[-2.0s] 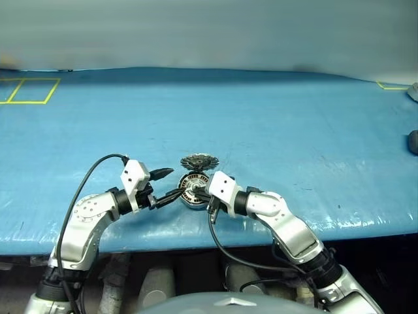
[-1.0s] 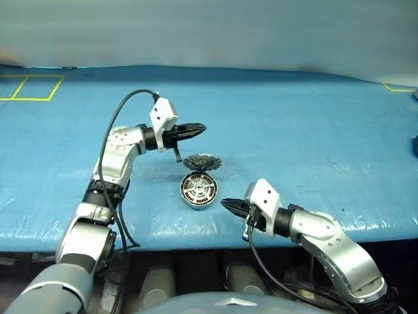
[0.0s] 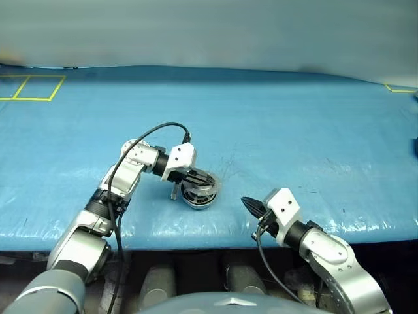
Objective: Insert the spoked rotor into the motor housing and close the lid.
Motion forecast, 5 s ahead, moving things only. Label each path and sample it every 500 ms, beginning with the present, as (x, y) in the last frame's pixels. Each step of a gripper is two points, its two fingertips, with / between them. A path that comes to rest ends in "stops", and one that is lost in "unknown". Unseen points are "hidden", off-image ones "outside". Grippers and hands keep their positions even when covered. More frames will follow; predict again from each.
left gripper: (214, 180)/(214, 183) (213, 198)/(212, 200) (211, 190)/(210, 193) (186, 173)/(188, 175) (169, 184)/(170, 186) (172, 186)/(173, 188) (173, 183)/(175, 186) (172, 182)/(174, 185) (175, 181)/(177, 183) (179, 181)/(181, 184) (183, 183)/(185, 185)
right gripper: (241, 200)/(243, 198) (239, 196)/(241, 194) (232, 190)/(235, 187) (215, 182)/(220, 171) (192, 203)/(202, 173) (190, 198)/(202, 171) (190, 197)/(203, 171) (188, 200)/(200, 176) (189, 200)/(198, 177) (189, 200)/(201, 176) (192, 200)/(205, 176)

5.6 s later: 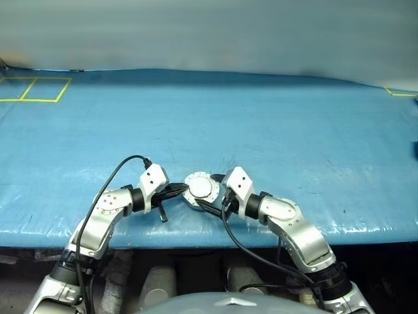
round gray motor housing with hinged lid: (201, 191) (201, 191) (200, 191) (199, 190) (198, 186) (197, 183) (204, 172) (205, 153) (200, 142) (195, 145) (197, 145)
left gripper: (187, 185)/(189, 187) (187, 185)/(189, 187) (186, 185)/(188, 187) (186, 182)/(188, 184) (184, 175)/(186, 177) (183, 167)/(185, 170) (177, 153)/(182, 155) (173, 148)/(181, 151) (182, 152)/(190, 152) (196, 153)/(205, 147) (199, 146)/(205, 136)
right gripper: (195, 200)/(210, 176) (209, 183)/(221, 177) (209, 197)/(212, 202) (202, 190)/(206, 197) (204, 188)/(207, 195) (206, 186)/(209, 193) (214, 175)/(216, 182) (216, 158)/(218, 165) (213, 148)/(215, 156) stops

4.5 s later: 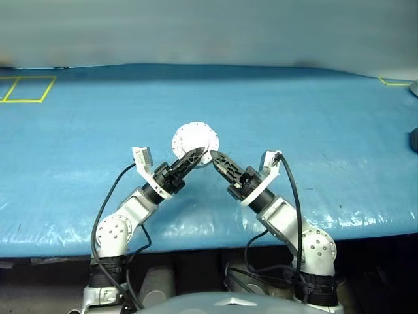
round gray motor housing with hinged lid: (195, 145) (197, 145) (198, 144) (201, 141) (196, 132) (179, 121) (172, 127) (168, 129) stops
left gripper: (196, 153)/(205, 147) (199, 146)/(205, 136) (199, 144)/(205, 134) (202, 141)/(208, 132) (197, 133)/(202, 122) (181, 124)/(184, 112) (175, 130)/(178, 117) (156, 132)/(158, 116) (133, 132)/(134, 115) (146, 116)/(159, 115) (168, 133)/(189, 144)
right gripper: (210, 150)/(212, 158) (211, 149)/(213, 157) (212, 148)/(214, 156) (213, 144)/(216, 153) (217, 143)/(220, 154) (224, 150)/(225, 160) (226, 156)/(228, 166) (223, 157)/(230, 164) (220, 159)/(233, 164) (226, 158)/(243, 159) (236, 165)/(256, 161)

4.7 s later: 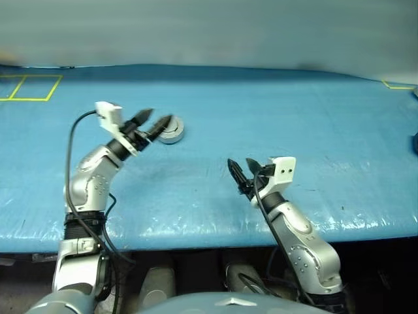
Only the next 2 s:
left gripper: (153, 109)/(172, 115) (178, 150)/(200, 164) (154, 146)/(180, 152) (148, 146)/(175, 149) (145, 145)/(173, 146)
right gripper: (229, 158)/(247, 158) (240, 169)/(262, 164) (239, 166)/(261, 161) (239, 163)/(261, 159) (240, 162)/(262, 157)

